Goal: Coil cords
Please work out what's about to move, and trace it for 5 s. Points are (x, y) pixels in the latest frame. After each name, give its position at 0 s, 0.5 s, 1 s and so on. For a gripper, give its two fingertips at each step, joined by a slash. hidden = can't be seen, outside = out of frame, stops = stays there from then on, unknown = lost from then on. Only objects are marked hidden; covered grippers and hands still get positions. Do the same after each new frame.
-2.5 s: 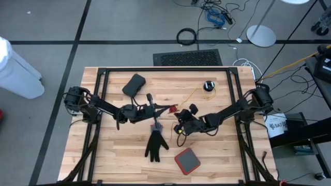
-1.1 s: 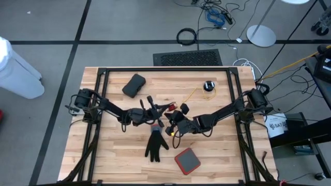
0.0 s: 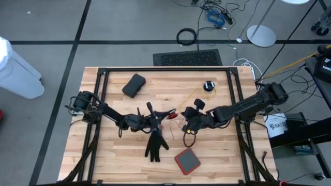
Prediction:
thin red wire: (175, 125) (174, 125) (173, 125) (173, 123) (175, 122) (174, 123) (173, 123) (174, 121) (182, 117) (188, 116) (192, 117)
robot's right gripper: (182, 113)/(182, 113) (182, 113)/(182, 112) (178, 116)/(179, 115) (178, 118)/(179, 117) (189, 123)/(189, 122) (174, 129)/(174, 128) (173, 122)/(174, 118) (176, 115)/(176, 113) (188, 109)/(189, 107) (202, 106)/(204, 104) (208, 113)/(210, 111)

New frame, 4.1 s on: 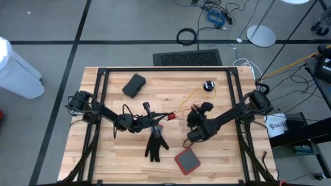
thin red wire: (184, 116) (189, 117) (193, 118) (182, 125) (179, 127) (179, 127) (178, 127) (178, 127) (175, 128) (172, 128) (169, 129)
robot's right gripper: (192, 107)/(193, 105) (204, 107)/(205, 105) (209, 114)/(211, 112) (200, 121)/(202, 119) (188, 120)/(189, 118) (180, 121)/(181, 118) (179, 120)/(180, 118) (183, 122)/(184, 119) (180, 122)/(181, 119) (179, 120)/(179, 119) (168, 120)/(168, 120)

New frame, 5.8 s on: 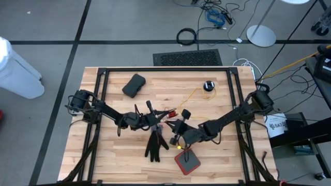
red wire spool: (172, 114) (172, 114) (173, 114) (172, 116) (172, 117) (172, 116) (173, 115) (174, 108) (175, 107) (176, 109) (175, 112)
thin red wire: (162, 126) (163, 126) (167, 125) (171, 116) (176, 110) (182, 112) (183, 113) (179, 117) (175, 119) (173, 120) (176, 120)
robot's left gripper: (169, 111)/(169, 111) (169, 111)/(169, 111) (169, 112)/(169, 112) (169, 113)/(169, 113) (170, 114)/(170, 114) (169, 113)/(169, 113) (169, 113)/(169, 113) (171, 106)/(171, 106) (172, 105)/(172, 105) (173, 108)/(173, 108) (172, 110)/(172, 110)
robot's right gripper: (165, 122)/(165, 122) (169, 123)/(169, 123) (170, 120)/(170, 120) (175, 112)/(175, 112) (184, 104)/(184, 104) (191, 107)/(191, 107) (190, 108)/(190, 108) (175, 112)/(175, 112) (168, 114)/(168, 114) (165, 115)/(165, 115) (174, 115)/(174, 115)

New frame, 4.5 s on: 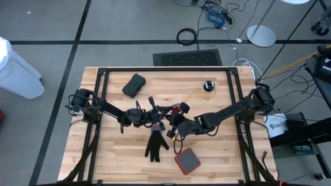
red wire spool: (176, 109) (175, 112) (175, 115) stops
thin red wire: (173, 120) (176, 120) (178, 121) (179, 121) (182, 120) (185, 117) (188, 120) (194, 128) (199, 134) (195, 138) (190, 134)
robot's left gripper: (173, 108)/(173, 108) (172, 110)/(172, 110) (172, 112)/(172, 112) (172, 114)/(172, 114) (173, 115)/(173, 115) (170, 114)/(170, 114) stops
robot's right gripper: (165, 115)/(165, 115) (174, 115)/(174, 115) (187, 114)/(187, 114) (190, 111)/(190, 111) (194, 111)/(194, 109) (197, 111)/(198, 110) (201, 125)/(201, 124) (210, 141)/(210, 140) (223, 158)/(223, 157) (233, 170)/(233, 169) (207, 149)/(207, 148)

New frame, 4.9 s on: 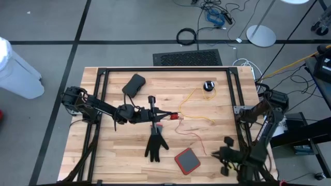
thin red wire: (190, 134) (189, 134) (189, 134) (189, 134) (190, 134) (189, 133) (185, 131) (182, 130) stops
robot's right gripper: (213, 156)/(213, 155) (190, 131)/(191, 129) (183, 121)/(185, 118) (181, 119)/(182, 117) (181, 117)/(182, 116) (177, 113)/(177, 113) (169, 113)/(169, 113) (168, 111)/(168, 111) (172, 111)/(172, 111) (177, 111)/(177, 111) (172, 112)/(172, 112)

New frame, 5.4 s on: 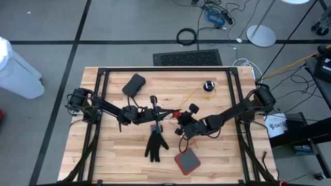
red wire spool: (176, 114) (176, 113) (175, 109) (174, 107) (175, 108) (175, 108) (175, 108) (175, 108) (174, 109) (175, 112) (175, 113)
thin red wire: (182, 129) (183, 128) (182, 126) (182, 125) (182, 125) (181, 124) (179, 124) (176, 123) (173, 122) (170, 123) (169, 123)
robot's left gripper: (173, 111)/(173, 111) (173, 110)/(173, 110) (172, 106)/(172, 106) (172, 104)/(172, 104) (171, 105)/(171, 105) (172, 105)/(172, 105) (172, 105)/(172, 105) (172, 105)/(172, 105) (172, 106)/(172, 106) (174, 110)/(174, 110) (173, 112)/(173, 112)
robot's right gripper: (174, 115)/(176, 113) (178, 116)/(179, 114) (179, 114)/(180, 112) (182, 110)/(183, 108) (179, 110)/(180, 108) (180, 110)/(181, 109) (179, 110)/(179, 110) (173, 109)/(173, 109) (171, 110)/(171, 110) (168, 114)/(168, 114) (166, 119)/(166, 119)

